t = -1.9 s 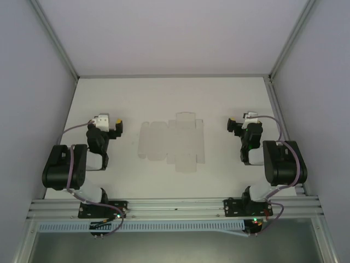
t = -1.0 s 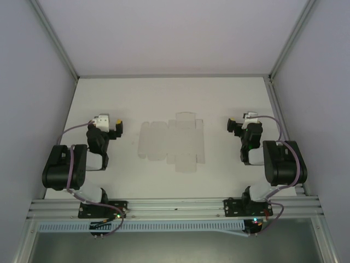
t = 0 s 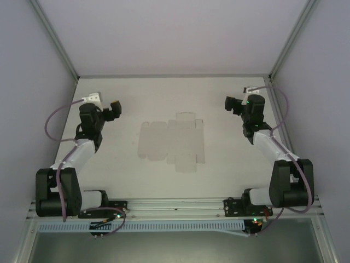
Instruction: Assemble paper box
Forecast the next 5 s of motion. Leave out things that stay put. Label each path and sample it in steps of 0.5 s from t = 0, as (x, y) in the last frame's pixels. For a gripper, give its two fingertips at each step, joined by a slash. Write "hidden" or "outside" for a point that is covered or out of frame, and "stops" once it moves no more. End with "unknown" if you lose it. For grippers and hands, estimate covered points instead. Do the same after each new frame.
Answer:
white paper box: (172, 141) (172, 141) (171, 141) (172, 141) (174, 138) (175, 135) (178, 118) (182, 105) (185, 93) (187, 101) (191, 110)
robot's left gripper: (97, 105)/(116, 101) (129, 130)/(145, 126) (136, 152)/(152, 147) (137, 154)/(151, 147) (143, 147)/(154, 141) (150, 134)/(155, 133) (158, 122)/(158, 122) (151, 105)/(151, 105) (150, 104)/(150, 105) (161, 106)/(161, 106) (174, 115)/(174, 115)
robot's right gripper: (230, 97)/(248, 99) (195, 130)/(202, 130) (197, 136)/(200, 136) (198, 136)/(201, 136) (199, 134)/(201, 135) (198, 134)/(200, 135) (205, 126)/(215, 128) (219, 106)/(227, 107) (219, 102)/(220, 102) (214, 106)/(214, 106) (210, 112)/(210, 112)

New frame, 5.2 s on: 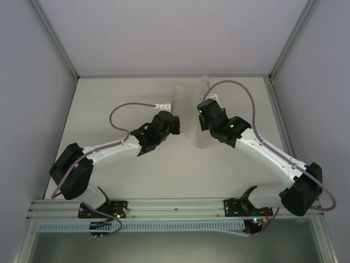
white paper box: (192, 112) (191, 122) (185, 142) (183, 147) (184, 146) (181, 144) (179, 141) stops
robot's left gripper: (176, 117)/(176, 117) (157, 134)/(173, 133) (143, 135)/(162, 132) (138, 122)/(155, 117) (147, 121)/(164, 118) (152, 125)/(169, 123) (155, 123)/(173, 119) (139, 130)/(154, 127) (151, 130)/(156, 130) (156, 127)/(157, 128) (163, 125)/(163, 125)
robot's right gripper: (209, 113)/(209, 113) (203, 115)/(203, 115) (196, 124)/(196, 124) (189, 125)/(189, 125) (189, 125)/(189, 124) (190, 123)/(190, 123) (191, 123)/(191, 123) (192, 124)/(192, 124) stops

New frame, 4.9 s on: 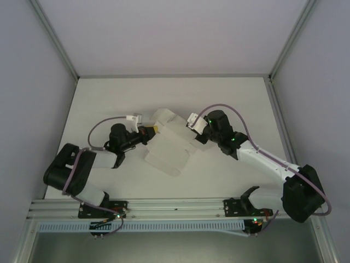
white paper box: (174, 141) (182, 146) (183, 148) (181, 146) (185, 147) (186, 147) (186, 148) (190, 153) (190, 155) stops
robot's left gripper: (158, 126)/(158, 126) (174, 136)/(174, 136) (177, 138)/(181, 141) (153, 126)/(172, 135) (124, 123)/(141, 119) (148, 120)/(161, 122) (165, 130)/(171, 134) (168, 137)/(174, 142) (172, 137)/(178, 142) (165, 140)/(172, 146) (168, 139)/(176, 147)
robot's right gripper: (192, 124)/(192, 124) (195, 125)/(195, 125) (195, 129)/(195, 129) (194, 125)/(194, 125) (191, 125)/(191, 125) (191, 125)/(191, 125) (192, 127)/(192, 126) (191, 135)/(191, 134) (191, 137)/(191, 137) (194, 139)/(194, 139) (193, 140)/(193, 140)

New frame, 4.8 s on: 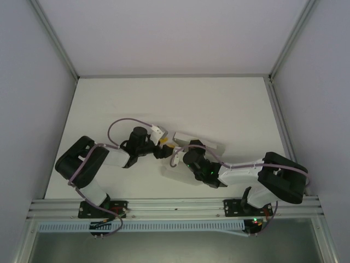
white paper box: (192, 157) (190, 157) (183, 155) (183, 155) (183, 154) (183, 150) (179, 142) (175, 140) (173, 142) stops
robot's left gripper: (168, 139)/(176, 146) (175, 136)/(179, 140) (174, 134)/(175, 134) (169, 132)/(174, 134) (174, 130)/(176, 131) (174, 128)/(174, 128) (160, 119)/(160, 119) (158, 121)/(159, 121) (160, 123)/(161, 123) (163, 125)/(163, 125) (161, 121)/(161, 121)
robot's right gripper: (193, 140)/(193, 140) (193, 140)/(193, 140) (191, 140)/(191, 140) (190, 140)/(190, 140) (191, 138)/(191, 138) (191, 136)/(191, 136) (191, 132)/(205, 117) (214, 108)/(239, 100) (192, 125)/(210, 113) (191, 120)/(210, 110) (208, 128)/(228, 122)

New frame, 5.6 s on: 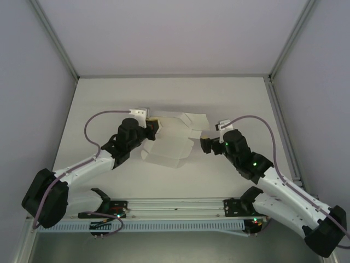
white paper box: (172, 138) (172, 139) (171, 139) (171, 138) (170, 138) (168, 139) (165, 141) (165, 141) (171, 135) (173, 134) (177, 133)
robot's right gripper: (204, 136)/(224, 130) (197, 129)/(216, 121) (190, 126)/(209, 120) (192, 126)/(213, 121) (227, 121)/(250, 122) (202, 121)/(221, 116) (184, 129)/(197, 120) (175, 132)/(186, 124) (188, 116)/(189, 116) (189, 115)/(190, 115) (191, 116)/(198, 113)

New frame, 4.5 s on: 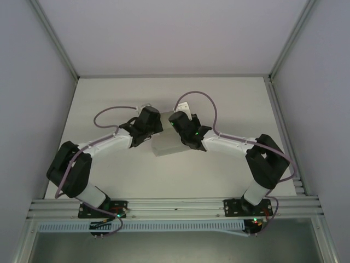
white paper box: (173, 134) (177, 133) (174, 134) (173, 141) (168, 149) (171, 148) (171, 147) (171, 147) (172, 140) (175, 134) (178, 135)
robot's left gripper: (154, 122)/(155, 122) (158, 121)/(159, 121) (157, 120)/(157, 120) (167, 124)/(167, 124) (174, 130)/(174, 130) (180, 131)/(178, 141) (182, 107)/(187, 128) (120, 108)/(141, 106) (119, 122)/(139, 119) (120, 119)/(140, 115) (128, 114)/(147, 115)
robot's right gripper: (189, 115)/(190, 115) (191, 116)/(198, 113) (184, 118)/(202, 107) (192, 120)/(212, 113) (219, 121)/(240, 121) (225, 126)/(246, 127) (215, 128)/(235, 127) (180, 139)/(194, 131) (176, 136)/(178, 135) (189, 138)/(190, 137) (188, 141)/(198, 141)

